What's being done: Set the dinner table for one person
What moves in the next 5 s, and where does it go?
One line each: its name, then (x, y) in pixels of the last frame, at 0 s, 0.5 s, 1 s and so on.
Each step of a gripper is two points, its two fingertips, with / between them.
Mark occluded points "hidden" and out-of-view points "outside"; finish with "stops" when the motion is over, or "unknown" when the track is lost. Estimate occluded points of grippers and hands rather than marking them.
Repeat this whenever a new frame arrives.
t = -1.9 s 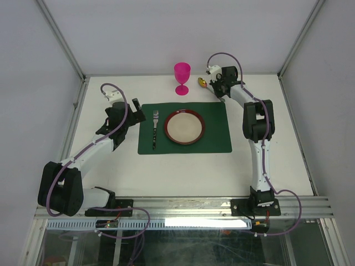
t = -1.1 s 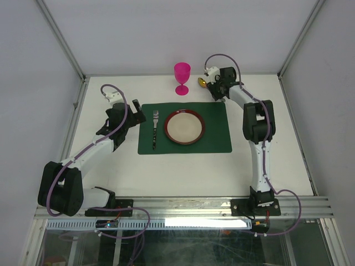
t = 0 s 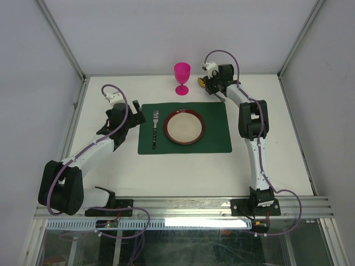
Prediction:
gold spoon: (210, 89) (210, 89) (210, 89) (210, 89) (212, 89) (213, 93) (215, 100) (215, 110) (213, 118) (212, 122) (210, 124)
robot's right gripper: (206, 90)/(210, 87) (206, 89)/(209, 87) (207, 88)/(207, 88) (208, 88)/(208, 88) (210, 87)/(210, 87) (214, 83)/(214, 83) (210, 96)/(210, 96) (215, 104)/(215, 104) (212, 116)/(212, 116) (212, 118)/(212, 118) (209, 120)/(209, 120)

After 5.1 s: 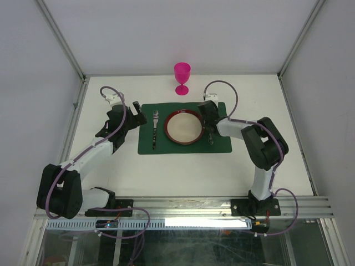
robot's right gripper: (209, 121)/(209, 121) (208, 121)/(208, 121) (207, 121)/(212, 121) (205, 108)/(212, 108) (199, 79)/(209, 77) (202, 80)/(211, 78) (197, 74)/(205, 72) (192, 65)/(202, 63) (191, 64)/(200, 63) (220, 91)/(227, 90) (215, 100)/(221, 99)

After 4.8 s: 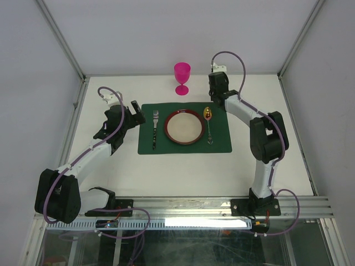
robot's right gripper: (217, 94)/(223, 94) (210, 106)/(216, 105) (204, 109)/(209, 108) (203, 107)/(208, 106) (205, 108)/(209, 108) (207, 110)/(211, 109) (207, 109)/(211, 108) (209, 108)/(213, 107) (205, 137)/(210, 136) (192, 151)/(196, 149) (192, 149)/(195, 148)

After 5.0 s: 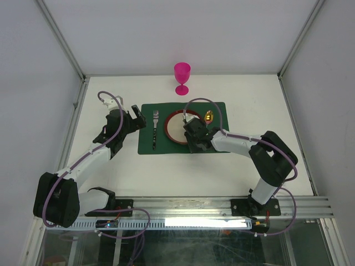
robot's left gripper: (127, 123)/(144, 117) (127, 124)/(144, 119) (127, 125)/(144, 119) (128, 126)/(145, 120) (129, 128)/(145, 121) (130, 134)/(146, 127) (131, 133)/(146, 127) (133, 133)/(148, 126) (132, 145)/(147, 138) (141, 141)/(145, 139) (143, 143)/(143, 143)
robot's right gripper: (192, 149)/(195, 148) (193, 146)/(197, 145) (199, 143)/(203, 143) (200, 143)/(204, 143) (194, 145)/(198, 144) (189, 146)/(193, 145) (188, 147)/(191, 145) (200, 130)/(204, 129) (212, 121)/(217, 121) stops

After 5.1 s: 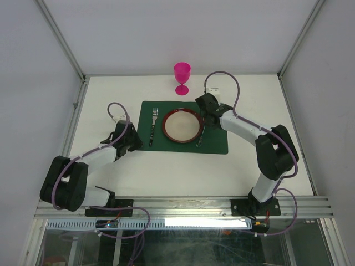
robot's right gripper: (211, 121)/(216, 121) (202, 131)/(207, 131) (198, 138)/(198, 138) (196, 141)/(196, 141) (196, 143)/(196, 143) (196, 143)/(196, 143) (197, 143)/(197, 143) (194, 144)/(194, 144) (194, 144)/(194, 144) (197, 144)/(197, 144) (200, 146)/(200, 146)

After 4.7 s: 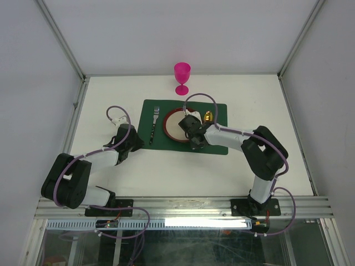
robot's left gripper: (142, 142)/(143, 142) (142, 142)/(143, 142) (142, 142)/(143, 142) (142, 143)/(143, 143) (144, 149)/(144, 149) (141, 124)/(142, 124) (142, 103)/(142, 103) (148, 88)/(148, 88) (151, 96)/(151, 96) (150, 97)/(150, 97) (148, 101)/(148, 101)
robot's right gripper: (199, 145)/(199, 145) (201, 146)/(201, 146) (202, 146)/(202, 146) (205, 124)/(205, 124) (212, 125)/(212, 125) (215, 125)/(215, 125) (219, 122)/(219, 122) stops

